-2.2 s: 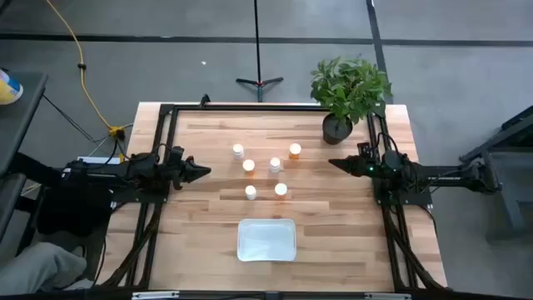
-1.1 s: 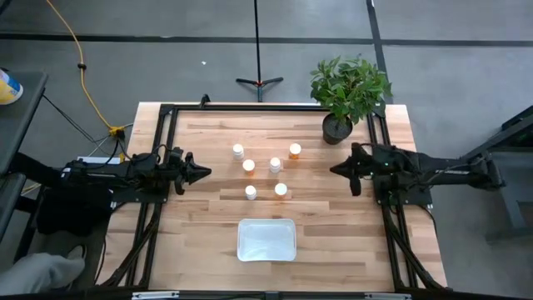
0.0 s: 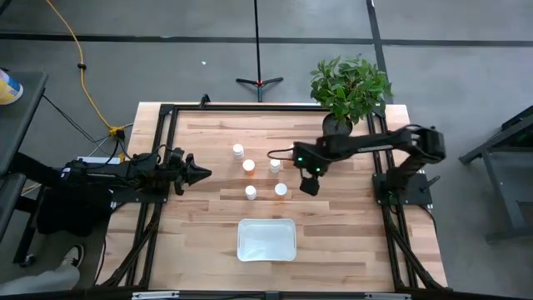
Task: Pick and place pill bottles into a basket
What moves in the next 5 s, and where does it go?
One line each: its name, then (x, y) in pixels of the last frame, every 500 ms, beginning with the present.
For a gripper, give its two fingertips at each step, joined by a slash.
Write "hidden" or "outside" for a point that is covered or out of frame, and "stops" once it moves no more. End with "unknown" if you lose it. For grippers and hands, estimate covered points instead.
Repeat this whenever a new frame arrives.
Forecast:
robot's right gripper: (304, 186)/(309, 173) (286, 183)/(290, 170) (277, 193)/(281, 180) (277, 194)/(281, 182) (276, 197)/(281, 184) (275, 198)/(280, 186) (276, 196)/(279, 188) (276, 197)/(279, 188) (271, 192)/(274, 183) (267, 203)/(270, 193) (272, 227)/(276, 215)

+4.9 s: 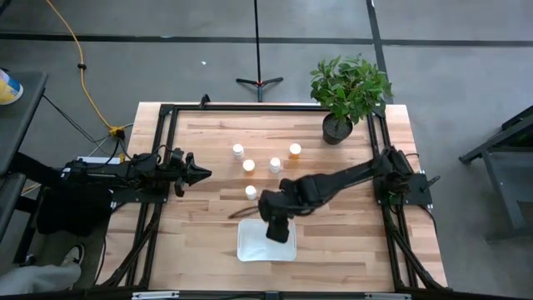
robot's right gripper: (272, 222)/(275, 211) (274, 234)/(278, 223) (276, 236)/(282, 227) (270, 241)/(276, 230) (271, 241)/(277, 229) (266, 223)/(271, 210) (259, 199)/(266, 187) (254, 193)/(260, 182) (250, 201)/(255, 190) (248, 195)/(254, 184) (243, 194)/(249, 184)

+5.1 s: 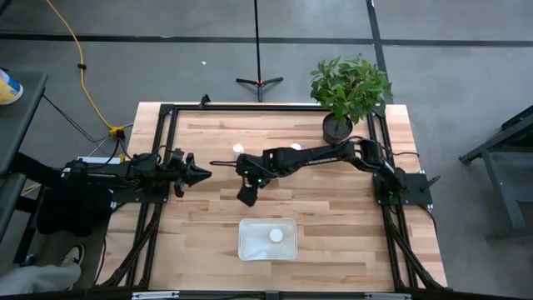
robot's right gripper: (242, 194)/(248, 184) (243, 195)/(249, 185) (243, 195)/(248, 185) (243, 199)/(248, 189) (244, 199)/(247, 192) (243, 198)/(246, 192) (241, 196)/(244, 190) (243, 190)/(246, 183) (252, 202)/(255, 194) (256, 220)/(259, 212) (257, 229)/(261, 222)

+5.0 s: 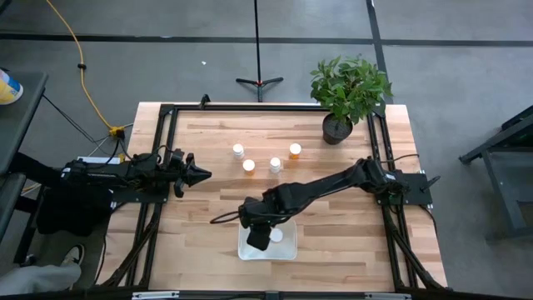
robot's right gripper: (257, 229)/(261, 222) (259, 235)/(262, 228) (257, 237)/(262, 226) (255, 238)/(260, 226) (250, 219)/(255, 206) (253, 192)/(259, 179) (247, 180)/(253, 168) (247, 179)/(254, 169) (241, 178)/(248, 166) (242, 168)/(250, 155) (242, 171)/(250, 158)

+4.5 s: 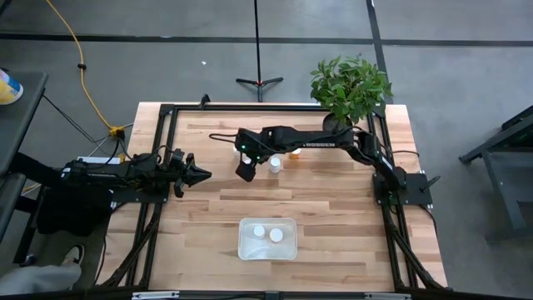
robot's right gripper: (242, 168)/(250, 155) (242, 171)/(250, 158) (241, 176)/(249, 164) (242, 177)/(249, 166) (243, 176)/(247, 169) (242, 178)/(247, 171) (241, 172)/(246, 164) (246, 192)/(251, 183) (248, 217)/(252, 207) (246, 232)/(250, 221) (246, 239)/(250, 228)

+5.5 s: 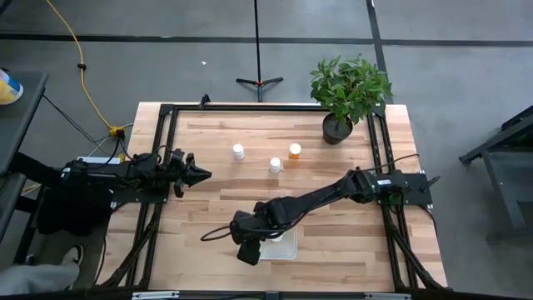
robot's right gripper: (246, 245)/(250, 234) (245, 243)/(249, 233) (244, 238)/(248, 228) (244, 237)/(249, 226) (245, 240)/(250, 226) (247, 237)/(252, 224) (243, 225)/(248, 211) (241, 193)/(247, 179) (244, 167)/(250, 154) (233, 152)/(241, 141) (232, 155)/(241, 144)

